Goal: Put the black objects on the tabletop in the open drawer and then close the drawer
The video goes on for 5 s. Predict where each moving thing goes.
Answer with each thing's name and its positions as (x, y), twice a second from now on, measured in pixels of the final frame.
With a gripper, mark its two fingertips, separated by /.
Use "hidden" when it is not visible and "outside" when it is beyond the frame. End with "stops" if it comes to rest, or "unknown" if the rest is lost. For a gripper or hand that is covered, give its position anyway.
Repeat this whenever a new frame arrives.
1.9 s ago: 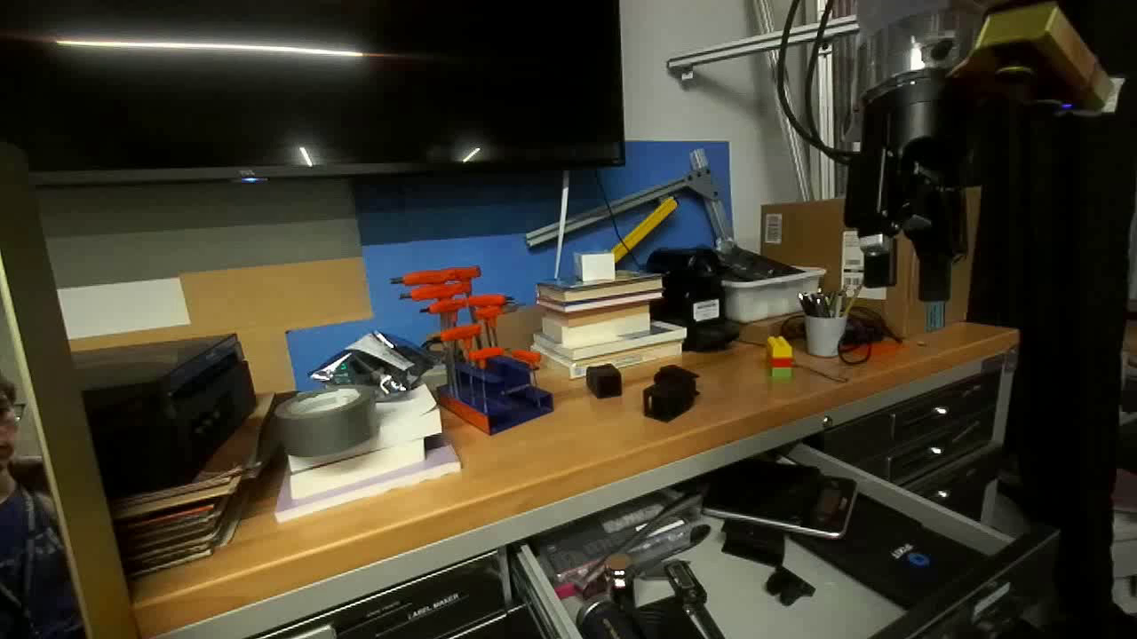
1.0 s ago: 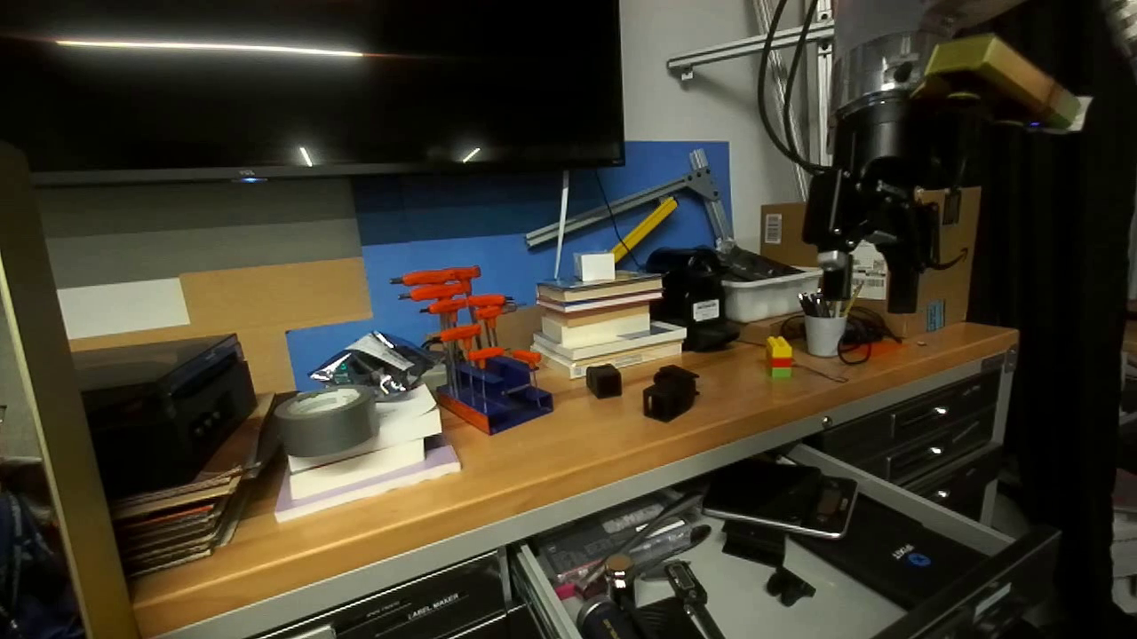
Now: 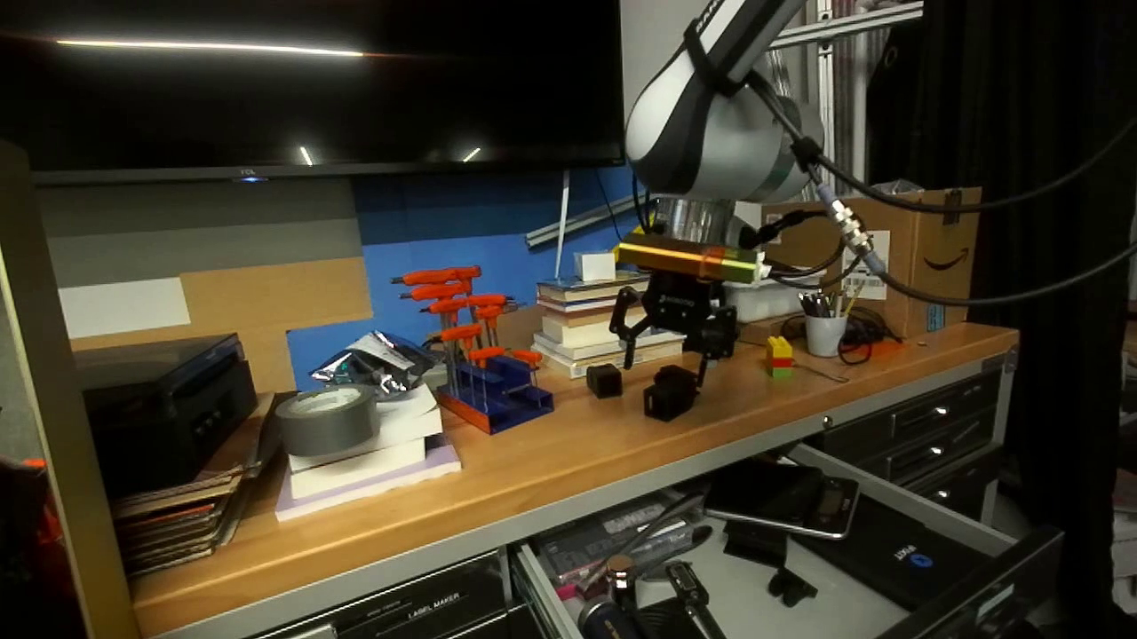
black rectangular block: (668, 399) (668, 399) (668, 399) (668, 400) (671, 402) (692, 407) (760, 445) (827, 510) (855, 577) (843, 604) (839, 613)
gripper: (699, 383)/(632, 368) (693, 401)/(642, 384) (686, 402)/(641, 384) (698, 411)/(654, 397) (692, 411)/(667, 403) (710, 414)/(681, 410) (780, 444)/(744, 442) (863, 519)/(818, 516) (887, 585)/(838, 575) (881, 627)/(832, 610) (883, 627)/(812, 599)

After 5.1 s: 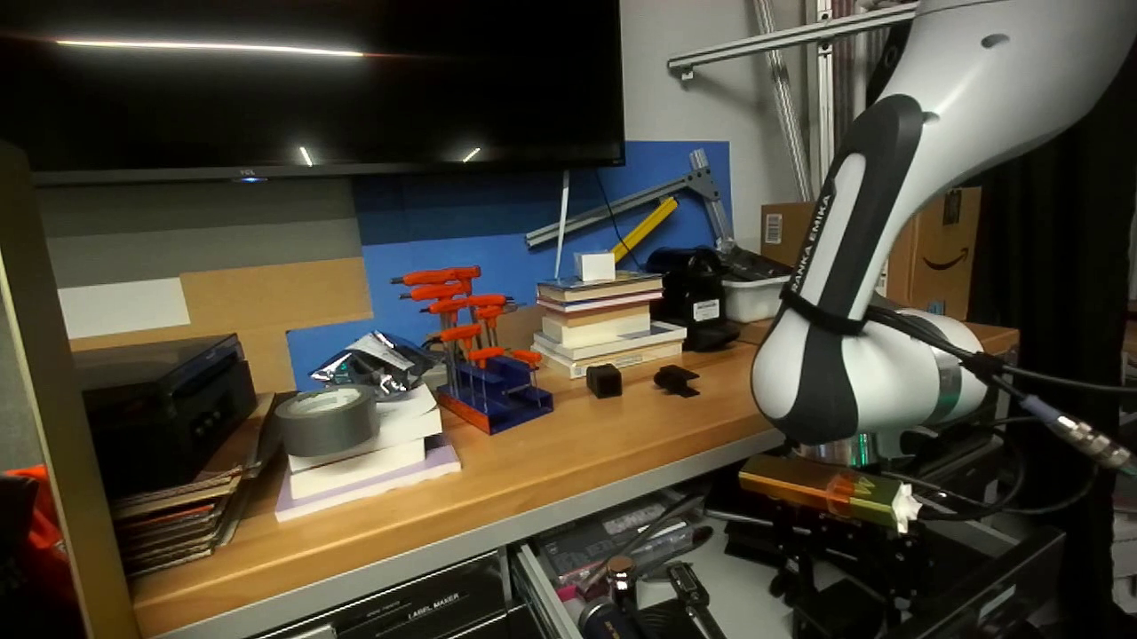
gripper: (889, 624)/(811, 595) (869, 523)/(786, 510) (784, 402)/(714, 400) (747, 371)/(690, 376) (721, 373)/(675, 380) (702, 375)/(660, 383) (700, 379)/(660, 387) (704, 376)/(664, 385) stops

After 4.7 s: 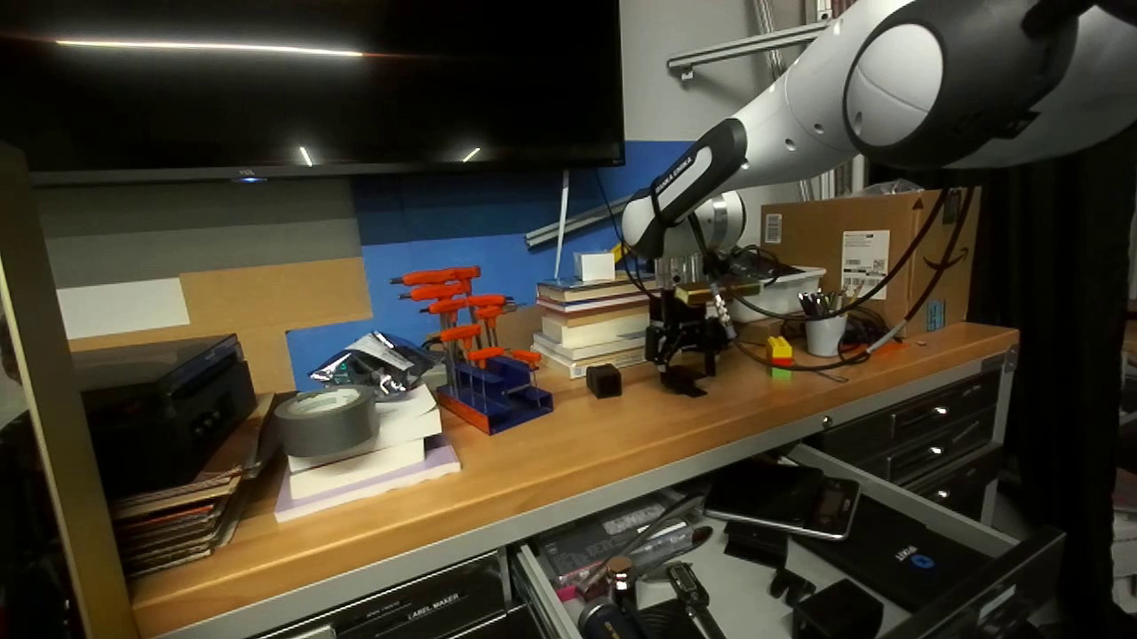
flat black clip: (682, 380) (683, 380) (683, 380) (686, 380) (694, 383) (701, 390) (710, 406) (723, 457) (737, 541) (731, 560) (725, 559)
gripper: (712, 376)/(671, 385) (710, 374)/(669, 383) (713, 373)/(672, 383) (707, 382)/(682, 388) (710, 385)/(694, 389) (718, 394)/(702, 398) (725, 405)/(707, 407) (741, 459)/(720, 461) (753, 546)/(731, 552) (741, 559)/(720, 566) (736, 553)/(716, 560)

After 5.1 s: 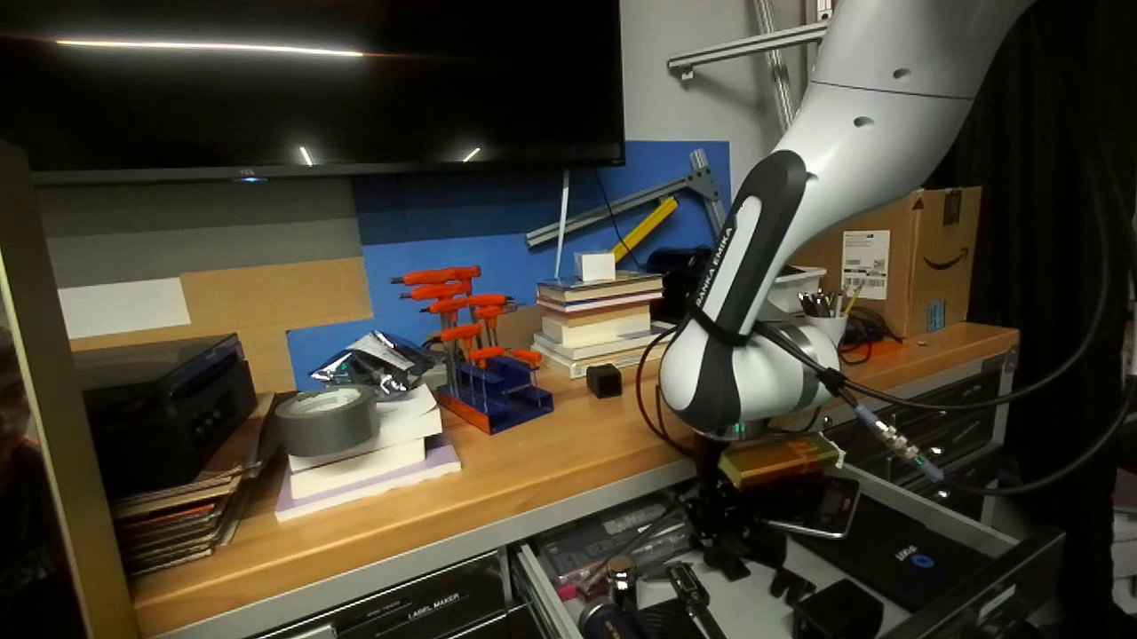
gripper: (734, 553)/(714, 559) (735, 554)/(715, 560) (747, 551)/(711, 563) (741, 493)/(687, 508) (706, 407)/(652, 418) (657, 353)/(608, 365) (628, 366)/(580, 374) (622, 369)/(577, 376) (631, 373)/(586, 380) (628, 388)/(594, 395) (625, 387)/(601, 393)

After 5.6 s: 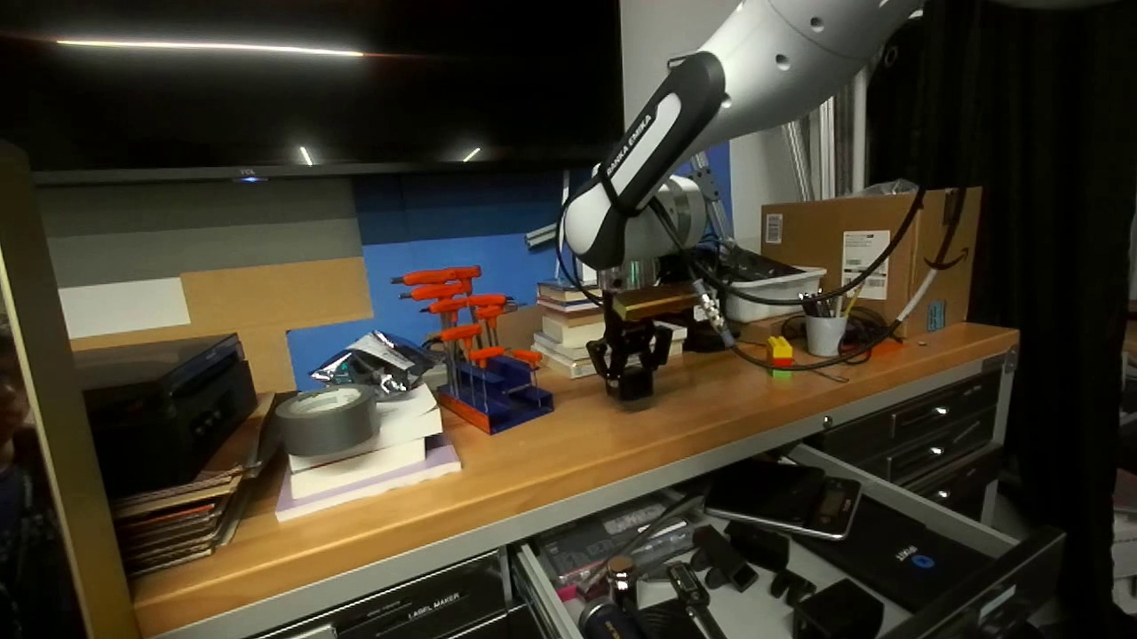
small black cube: (633, 383) (696, 441) (760, 499) (797, 551) (779, 592) (763, 624) (756, 621) stops
gripper: (648, 391)/(623, 399) (672, 392)/(645, 397) (741, 461)/(709, 466) (815, 563)/(780, 573) (785, 603)/(750, 618) (778, 633)/outside outside (763, 616)/(698, 637) (782, 560)/(715, 583) (829, 534)/(748, 547) (907, 583)/(807, 573)

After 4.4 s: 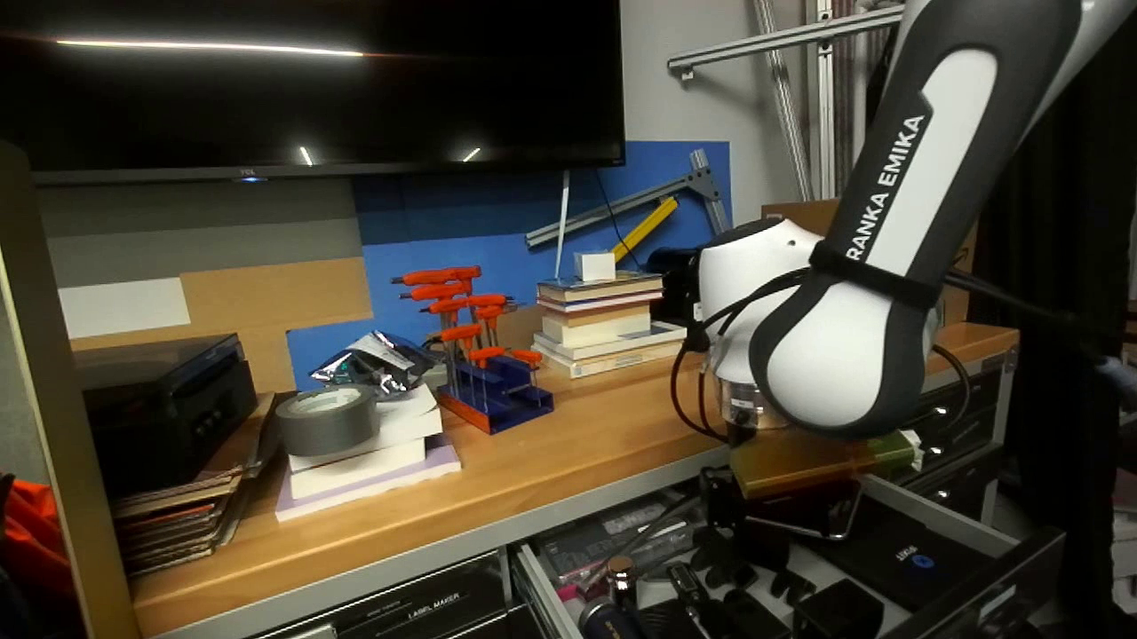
black rectangular block: (839, 614) (839, 614) (839, 614) (839, 614) (811, 599) (763, 565) (731, 538) (721, 529) stops
flat black clip: (723, 556) (723, 556) (723, 556) (723, 556) (706, 543) (675, 520) hidden hidden hidden hidden hidden
small black cube: (750, 618) (750, 618) (750, 618) (750, 618) (732, 606) (695, 578) (665, 553) (656, 545) stops
grey drawer with black front: (778, 573) (778, 573) (778, 573) (778, 573) (759, 566) (723, 550) (694, 535) (686, 531) stops
gripper: (817, 530)/(741, 547) (892, 573)/(795, 568) (919, 611)/(818, 582) outside/(835, 607) outside/(809, 601) (815, 617)/(750, 557) (758, 584)/(701, 530) (771, 551)/(708, 506) (843, 549)/(769, 511) (875, 540)/(794, 511) (931, 570)/(835, 559)

